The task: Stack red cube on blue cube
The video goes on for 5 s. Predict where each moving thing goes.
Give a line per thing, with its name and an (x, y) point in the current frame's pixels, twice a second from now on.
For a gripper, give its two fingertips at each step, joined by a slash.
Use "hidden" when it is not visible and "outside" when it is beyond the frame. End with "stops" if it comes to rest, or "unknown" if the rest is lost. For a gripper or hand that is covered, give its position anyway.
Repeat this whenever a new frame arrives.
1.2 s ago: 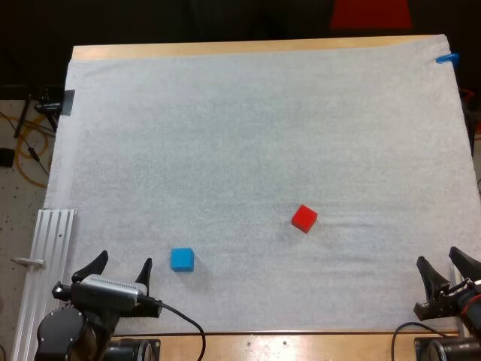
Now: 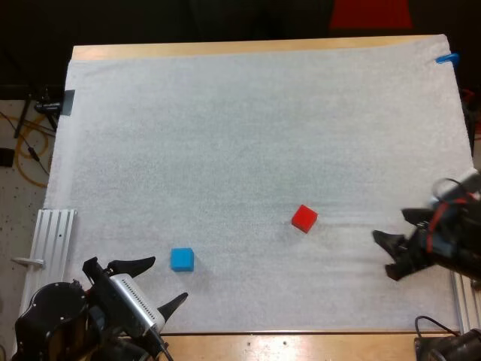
red cube: (304, 219) (304, 219) (304, 219) (305, 218) (287, 222) (243, 233) (199, 244) (180, 250) stops
robot's left gripper: (152, 264)/(182, 292) (152, 266)/(182, 295) (152, 267)/(182, 296) (152, 267)/(182, 296) (152, 268)/(182, 296) (126, 283)/(162, 298) (106, 285)/(145, 294) (95, 283)/(136, 291) (100, 284)/(140, 293) (100, 284)/(140, 293) (112, 262)/(152, 274)
robot's right gripper: (378, 238)/(401, 210) (322, 212)/(340, 178) (306, 221)/(319, 191) (303, 228)/(314, 199) (299, 219)/(306, 201) (232, 238)/(232, 215) (189, 247)/(188, 225) (181, 265)/(178, 244) (182, 261)/(180, 241) (184, 267)/(183, 237) (189, 240)/(192, 208)

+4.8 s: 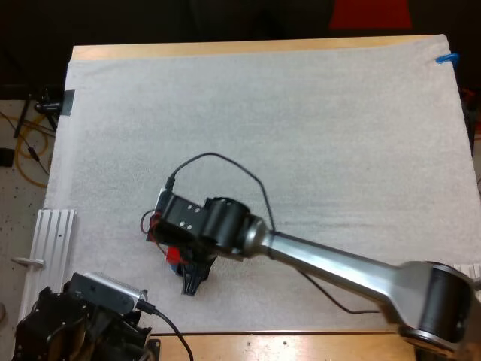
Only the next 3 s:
robot's left gripper: (102, 280)/(143, 289) (113, 223)/(155, 236) (111, 177)/(153, 184) (102, 174)/(144, 180) (77, 222)/(125, 231) (109, 259)/(150, 271) (107, 252)/(146, 255)
robot's right gripper: (188, 264)/(186, 232) (219, 157)/(234, 131) (337, 80)/(364, 62) (433, 138)/(471, 122) (457, 226)/outside (447, 255)/outside (434, 255)/(473, 245)

